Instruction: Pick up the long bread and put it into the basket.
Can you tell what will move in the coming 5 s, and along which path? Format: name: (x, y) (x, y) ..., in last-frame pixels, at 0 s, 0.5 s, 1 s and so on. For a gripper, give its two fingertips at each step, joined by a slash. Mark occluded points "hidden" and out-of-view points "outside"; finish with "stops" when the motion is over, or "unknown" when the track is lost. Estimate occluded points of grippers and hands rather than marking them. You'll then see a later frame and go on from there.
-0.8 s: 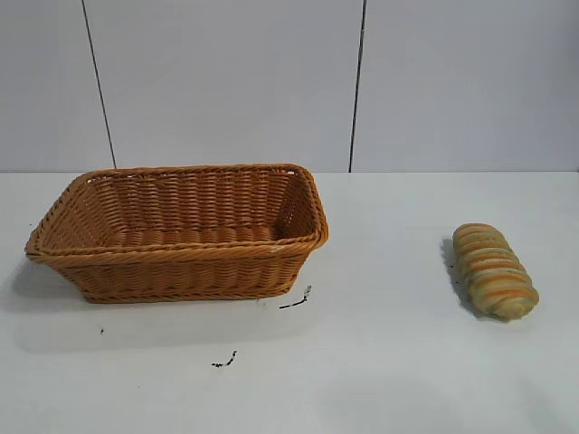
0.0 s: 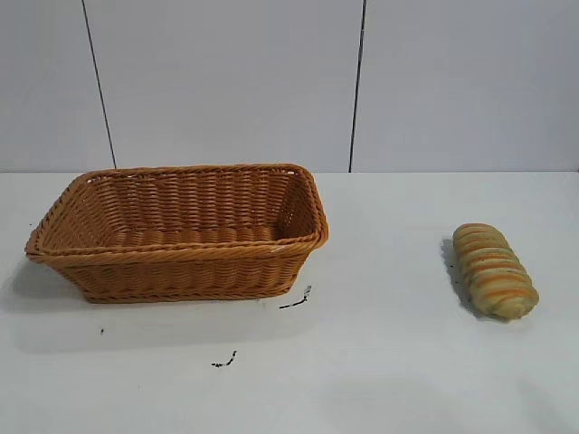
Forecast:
long striped bread: (494, 270) (494, 270) (494, 270) (494, 270) (494, 270) (492, 271) (473, 236) (436, 163) (399, 90) (294, 67) (186, 127)
black robot gripper: outside outside outside (471, 198)/(560, 194) (446, 249)/(533, 248) (445, 267)/(518, 265) (438, 240)/(493, 234) (407, 167)/(453, 159) (376, 95)/(413, 85) (277, 70)/(304, 56) (191, 148)/(212, 135)

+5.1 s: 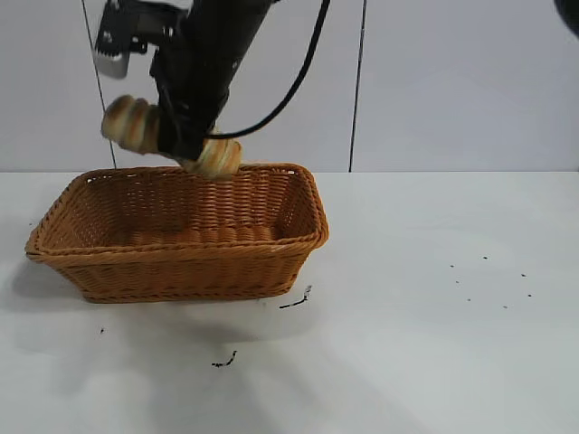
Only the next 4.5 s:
long striped bread: (171, 137) (166, 191) (158, 212) (149, 232) (141, 253) stops
black robot gripper: (180, 161)/(199, 148) (179, 208)/(195, 195) (240, 163)/(274, 153) (300, 118)/(353, 111) (361, 73)/(432, 69) (445, 82)/(521, 81) (495, 65)/(562, 66) outside outside outside

